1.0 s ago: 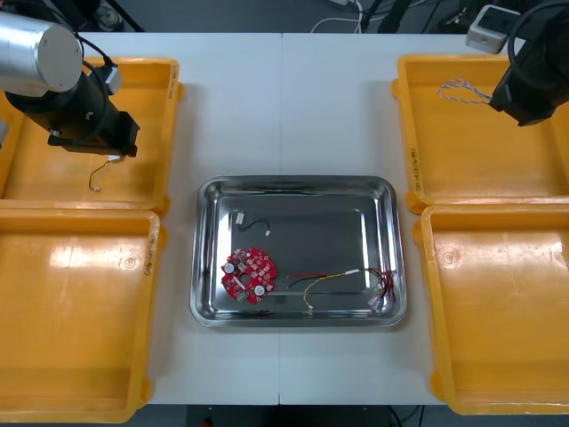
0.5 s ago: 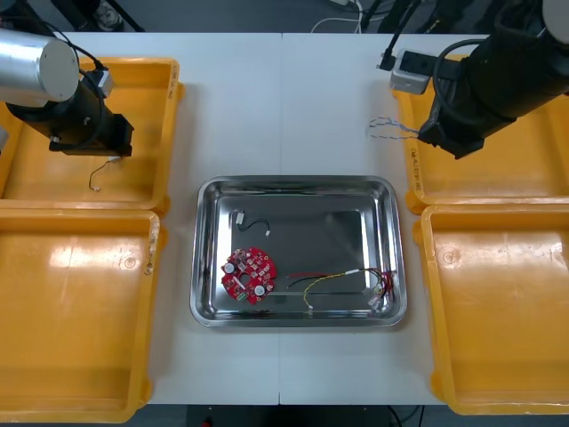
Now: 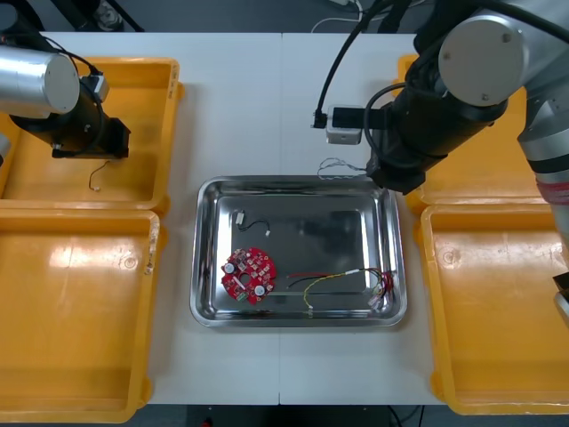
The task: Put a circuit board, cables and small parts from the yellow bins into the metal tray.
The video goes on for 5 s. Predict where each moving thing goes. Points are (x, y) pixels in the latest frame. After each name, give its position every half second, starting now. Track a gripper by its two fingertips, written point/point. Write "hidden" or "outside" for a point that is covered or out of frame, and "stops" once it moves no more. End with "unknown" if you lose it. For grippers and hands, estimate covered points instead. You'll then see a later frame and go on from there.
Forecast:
blue and white twisted cable: (359, 171) (327, 191) (327, 214) (329, 222) stops
short black cable with white connectors: (102, 173) (102, 173) (106, 173) (123, 175) (125, 176) (134, 176) (144, 176) (161, 179) (204, 196) (232, 210) (256, 222)
robot's left gripper: (125, 154)/(99, 154) (127, 161)/(103, 158) (130, 160)/(106, 157) (124, 159)/(118, 158) (121, 166)/(115, 165) (111, 159)/(105, 158) (115, 153)/(109, 151) (160, 153)/(154, 152) (203, 170)/(197, 168) (228, 193)/(222, 191) (256, 202)/(249, 202)
robot's right gripper: (369, 173)/(369, 173) (335, 191)/(335, 191) (335, 215)/(335, 215) (336, 221)/(336, 221) (340, 222)/(340, 221) (341, 234)/(339, 207) (359, 228)/(359, 199) (393, 197)/(405, 168) (458, 186)/(482, 166) (504, 186)/(536, 175) (536, 208)/outside

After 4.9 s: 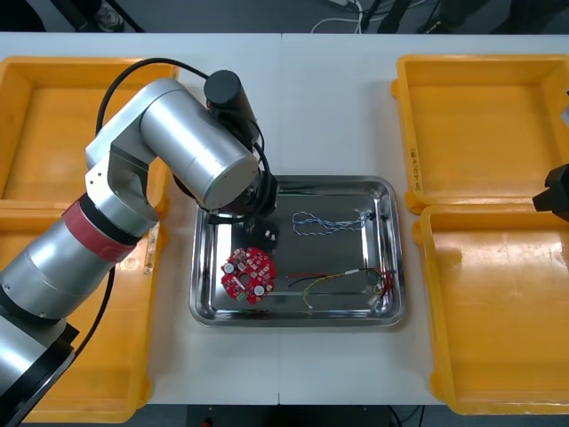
robot's left gripper: (251, 202)/(245, 202) (253, 203)/(247, 203) (264, 204)/(240, 203) (265, 207)/(239, 205) (259, 212)/(230, 210) (202, 195)/(171, 196) (143, 170)/(111, 174) (86, 185)/(54, 187) (60, 217)/(27, 220) (56, 234)/(24, 234) (49, 228)/(16, 227)
robot's right gripper: (535, 205)/outside (536, 221)/outside (535, 227)/outside (543, 232)/outside (541, 236)/outside (541, 232)/outside (539, 232)/outside (539, 237)/outside stops

